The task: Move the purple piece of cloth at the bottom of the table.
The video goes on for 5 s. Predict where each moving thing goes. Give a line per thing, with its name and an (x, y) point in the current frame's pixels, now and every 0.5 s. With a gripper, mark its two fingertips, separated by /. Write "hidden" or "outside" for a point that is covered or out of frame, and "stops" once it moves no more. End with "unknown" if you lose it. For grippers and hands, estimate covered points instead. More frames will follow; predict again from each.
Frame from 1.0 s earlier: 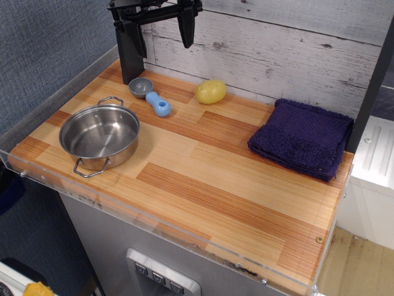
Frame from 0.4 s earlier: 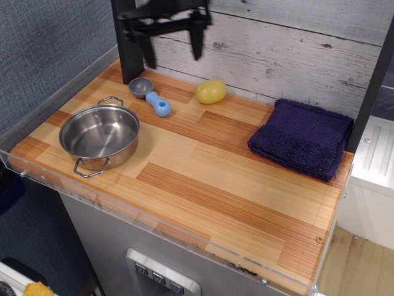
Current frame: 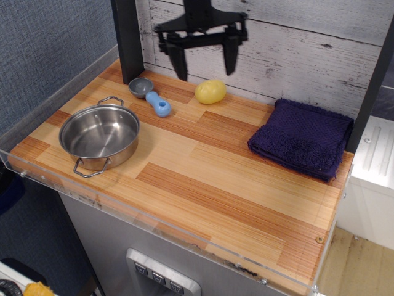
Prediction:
purple folded cloth: (303, 138) (303, 138) (303, 138) (303, 136) (305, 134) (299, 140) (284, 155) (247, 177) (215, 199) (210, 203) (210, 203)
black robot gripper: (183, 80)/(230, 75) (235, 95)/(283, 96) (280, 109)/(329, 115) (280, 122)/(324, 132) (281, 129)/(323, 141) (277, 135)/(318, 147) (262, 149)/(303, 163) (224, 170)/(267, 186) (191, 192)/(235, 208) (184, 198)/(229, 213) (184, 182)/(232, 193)

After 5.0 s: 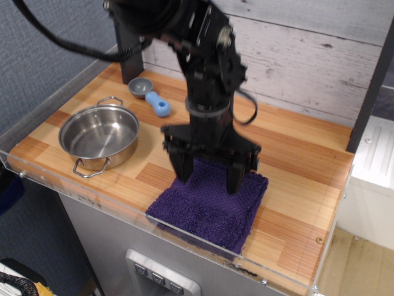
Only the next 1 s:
black robot gripper: (184, 182)/(232, 193) (187, 147)/(241, 160) (161, 121)/(219, 134)

